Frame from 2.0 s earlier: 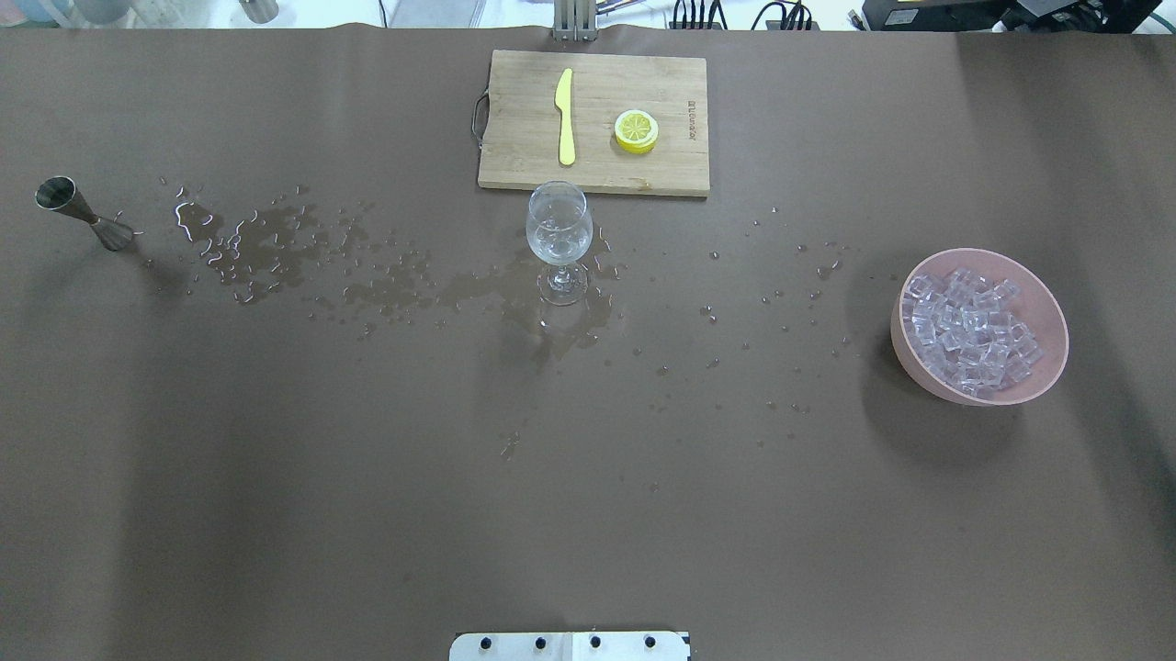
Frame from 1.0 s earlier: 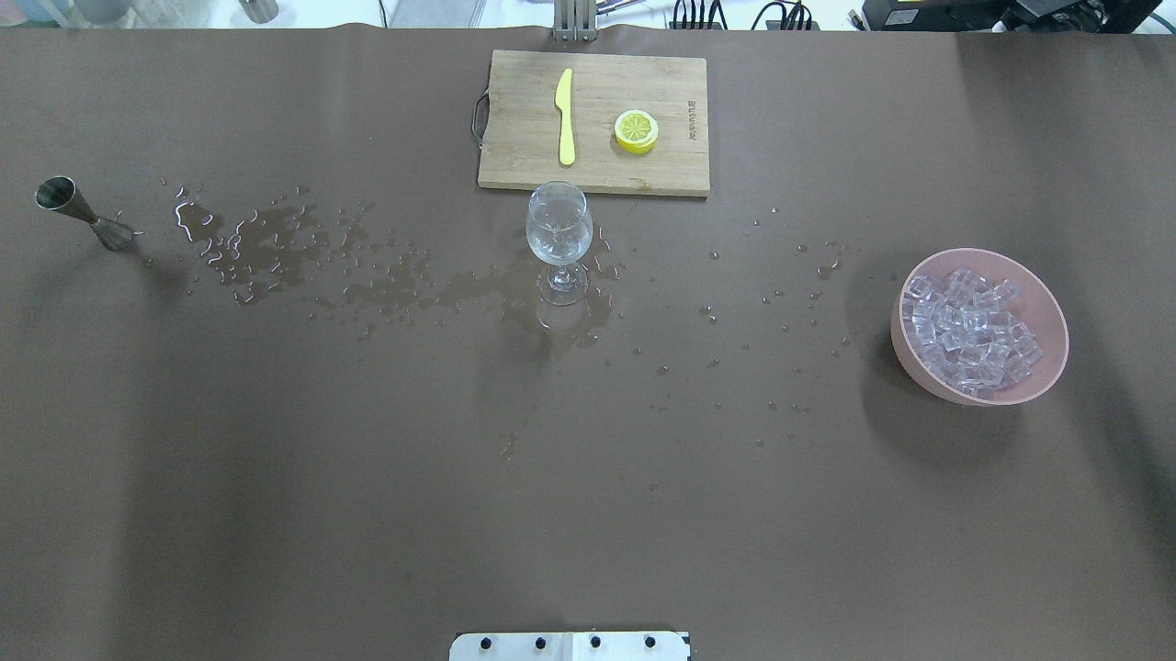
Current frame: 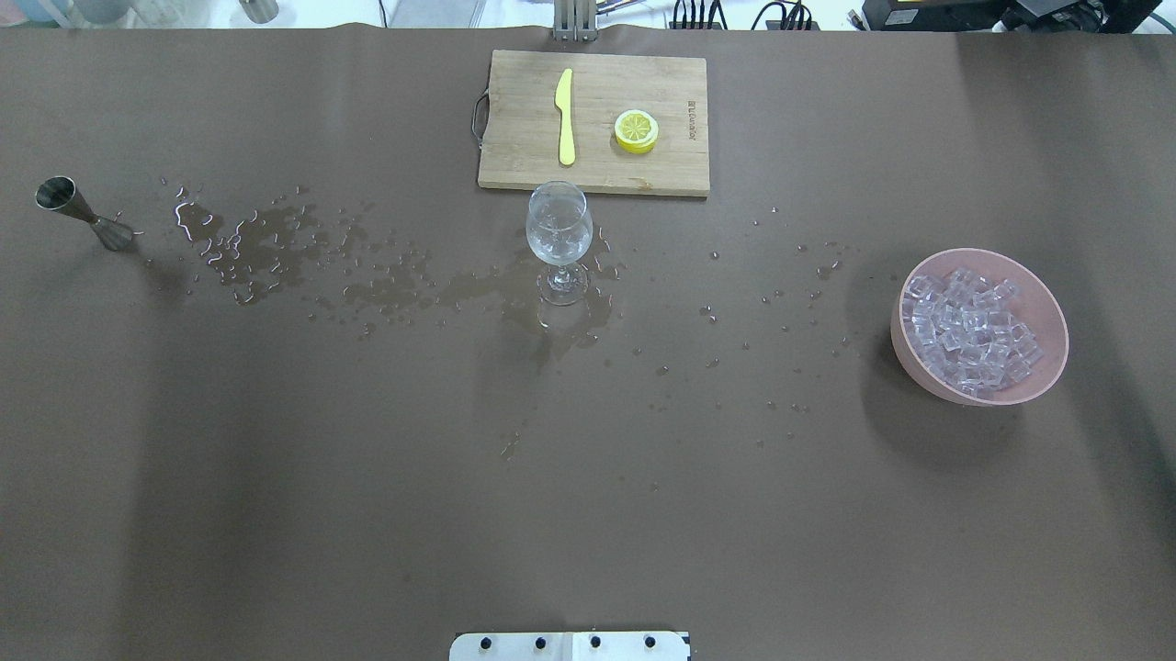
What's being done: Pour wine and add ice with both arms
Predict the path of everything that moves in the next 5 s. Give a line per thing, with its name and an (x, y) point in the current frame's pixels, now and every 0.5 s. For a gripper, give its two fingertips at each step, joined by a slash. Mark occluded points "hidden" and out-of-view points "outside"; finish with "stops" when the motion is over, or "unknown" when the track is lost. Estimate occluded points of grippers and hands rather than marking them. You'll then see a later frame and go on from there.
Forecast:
robot's left gripper: outside outside outside outside outside outside outside outside/(37, 160) (21, 181)/(95, 157) (18, 188)/(92, 166) (18, 194)/(92, 173)

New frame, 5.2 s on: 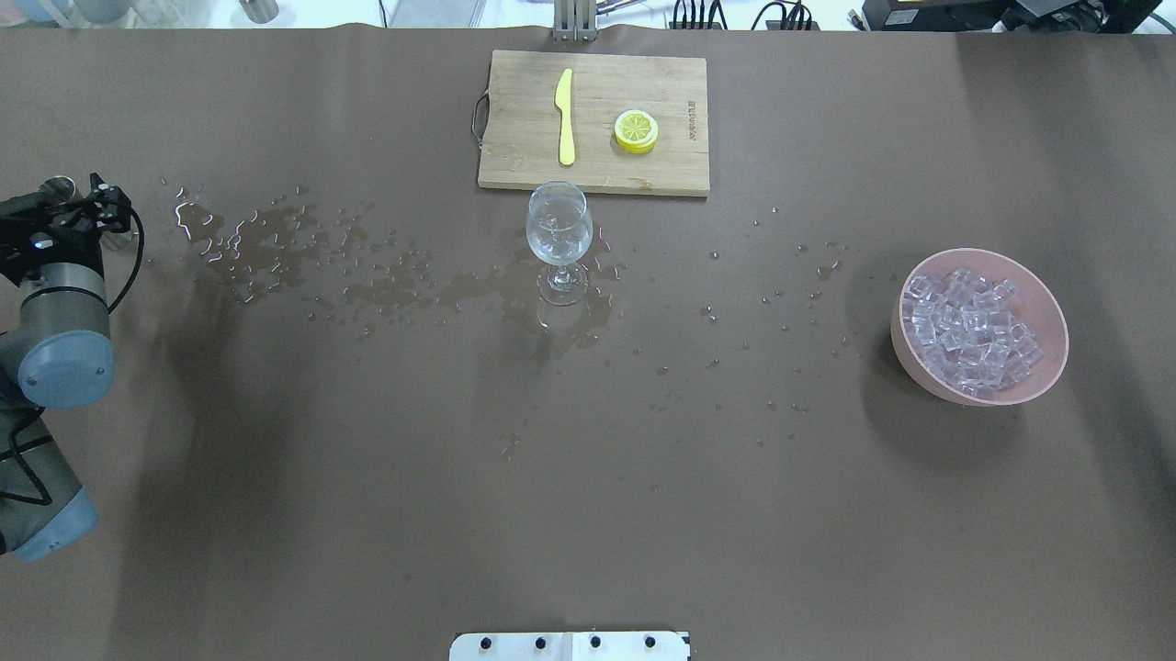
steel jigger: (85, 213) (85, 213) (86, 212) (88, 211) (86, 211) (88, 209) (99, 200) (131, 185) (216, 183) (316, 199) (378, 222)
robot's left gripper: (23, 197)/(96, 176) (37, 204)/(109, 183) (62, 205)/(109, 191) (76, 202)/(98, 195) (74, 203)/(98, 196) (78, 200)/(98, 194) (87, 192)/(107, 186) (120, 173)/(141, 170) (221, 164)/(242, 168) (326, 182)/(343, 191) (384, 217)/(398, 232)

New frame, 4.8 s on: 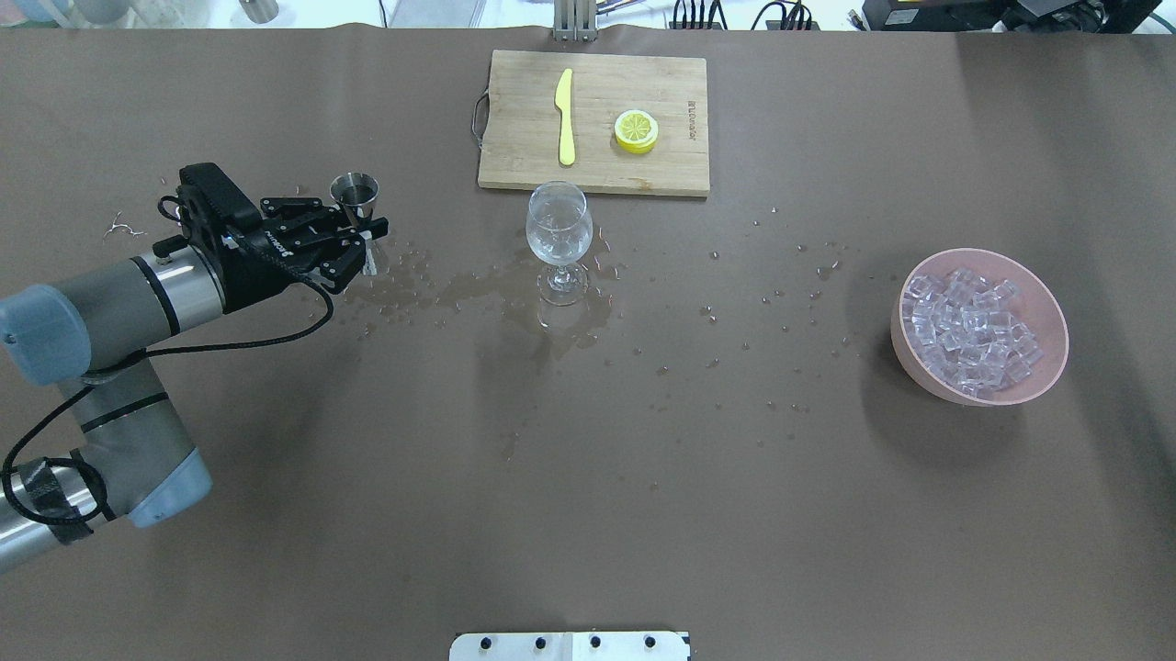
steel jigger: (360, 217) (411, 231) (462, 246) (483, 242) (494, 232) (498, 229) (500, 229) (503, 228) (501, 228) (499, 224) (495, 213)
robot's left gripper: (370, 204)/(385, 216) (413, 242)/(423, 260) (468, 249)/(477, 270) (502, 236)/(511, 256) (506, 225)/(516, 245) (508, 225)/(518, 245) (513, 224)/(524, 243) (515, 223)/(526, 243) (518, 221)/(529, 240) (512, 222)/(522, 241) (504, 212)/(515, 233)

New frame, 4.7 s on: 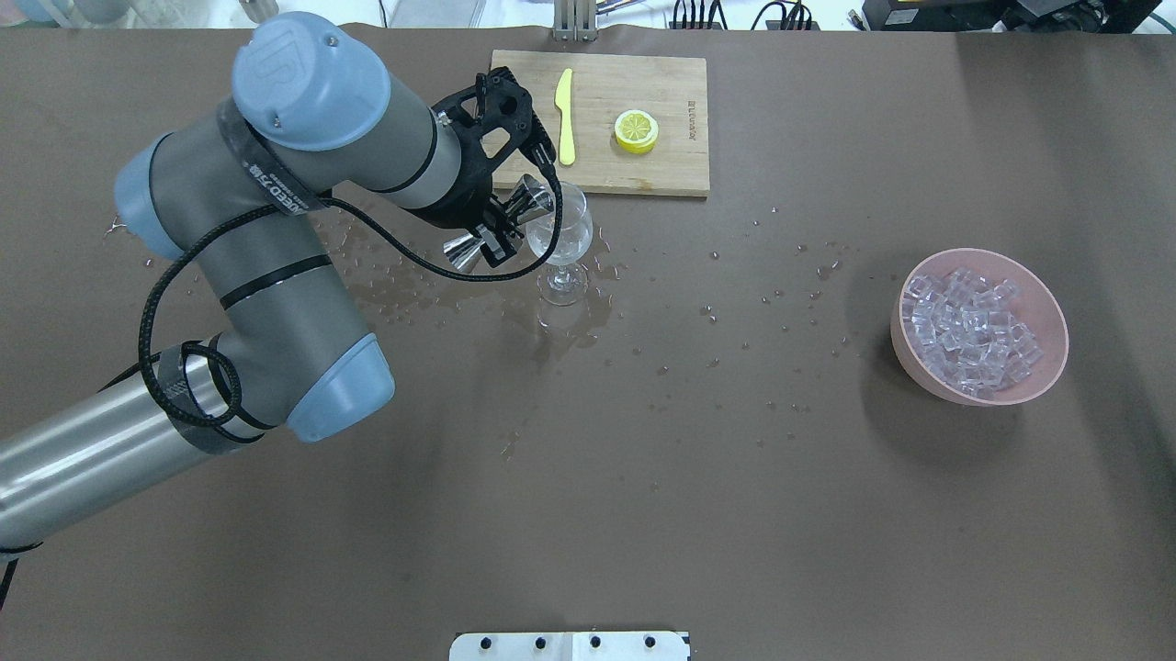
steel jigger: (498, 222) (494, 208) (490, 210) (489, 218) hidden hidden hidden hidden hidden hidden (350, 197)
robot's left gripper: (510, 220)/(521, 240) (502, 202)/(514, 223) (497, 196)/(508, 217) (496, 209)/(506, 231) (492, 204)/(500, 227) (496, 211)/(503, 235) (501, 215)/(506, 239) (507, 211)/(512, 236) (515, 214)/(521, 238) (477, 214)/(488, 235) (381, 190)/(395, 208)

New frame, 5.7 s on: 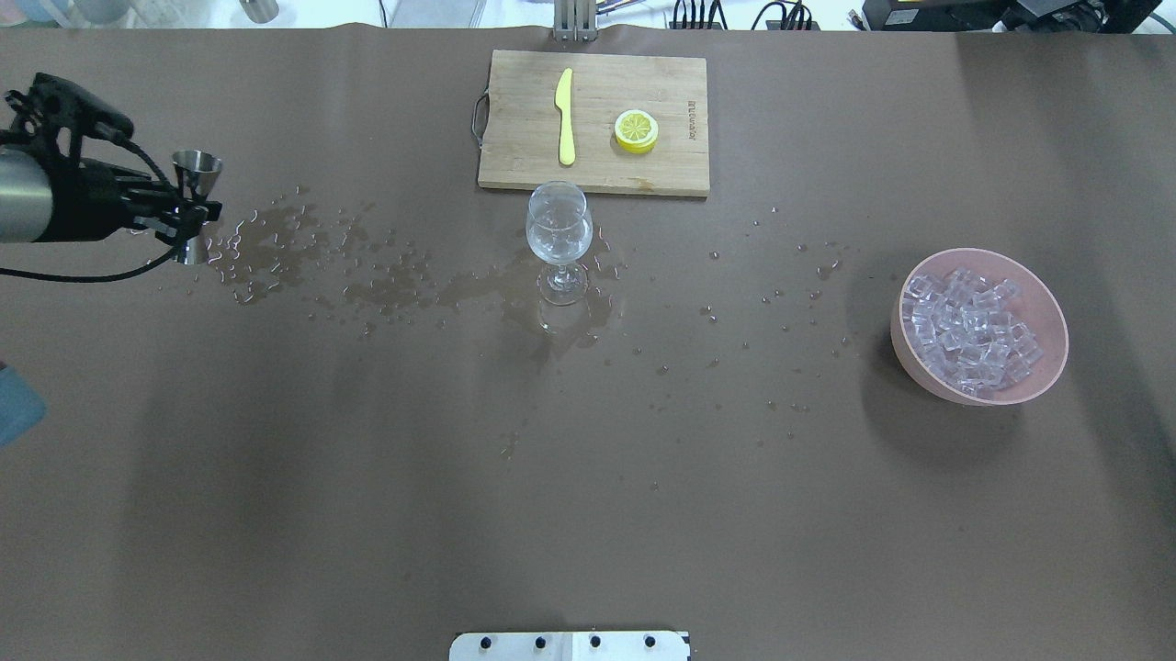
steel jigger: (195, 204) (65, 182) hidden hidden (5, 195) (17, 208) (28, 221) (42, 231) stops
robot's left gripper: (223, 200)/(240, 212) (85, 172)/(105, 178) outside outside outside outside/(14, 184) (16, 213)/(37, 204) (5, 221)/(59, 200) outside/(67, 199) outside/(65, 199) outside/(49, 226)

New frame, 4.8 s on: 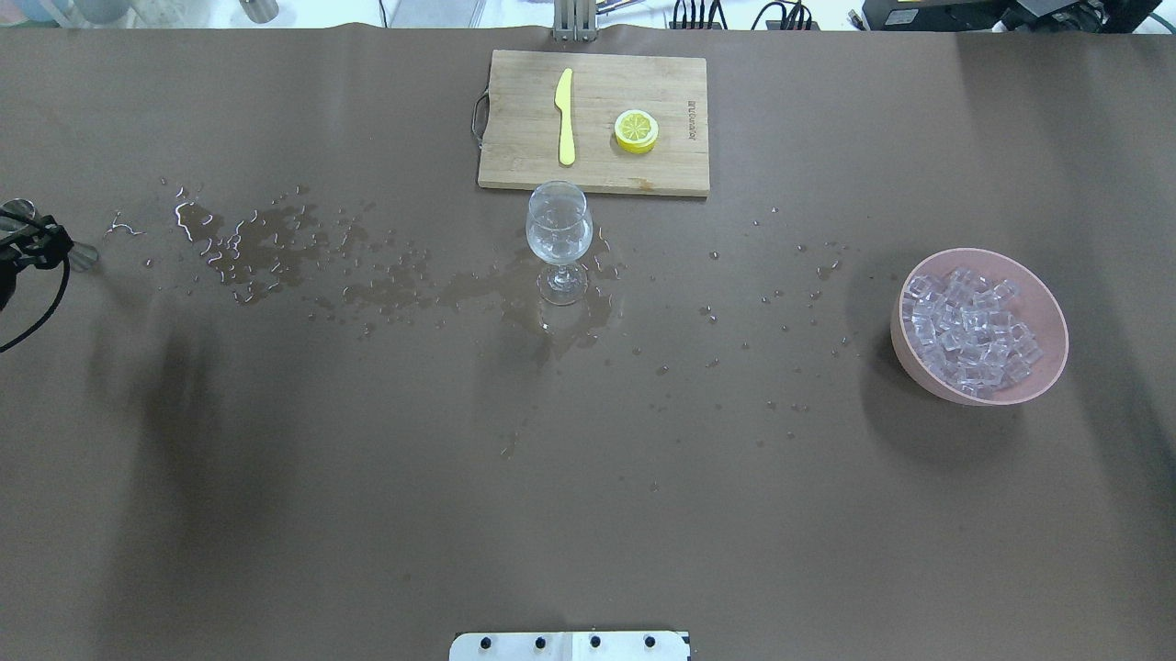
robot's left gripper: outside/(53, 215) outside/(39, 229) outside outside outside outside outside stops
robot's right gripper: outside outside outside outside outside outside (1023, 253)/(1102, 253) (967, 305)/(1044, 301) (956, 325)/(1010, 318) (960, 331)/(1002, 322) (967, 326)/(989, 321)

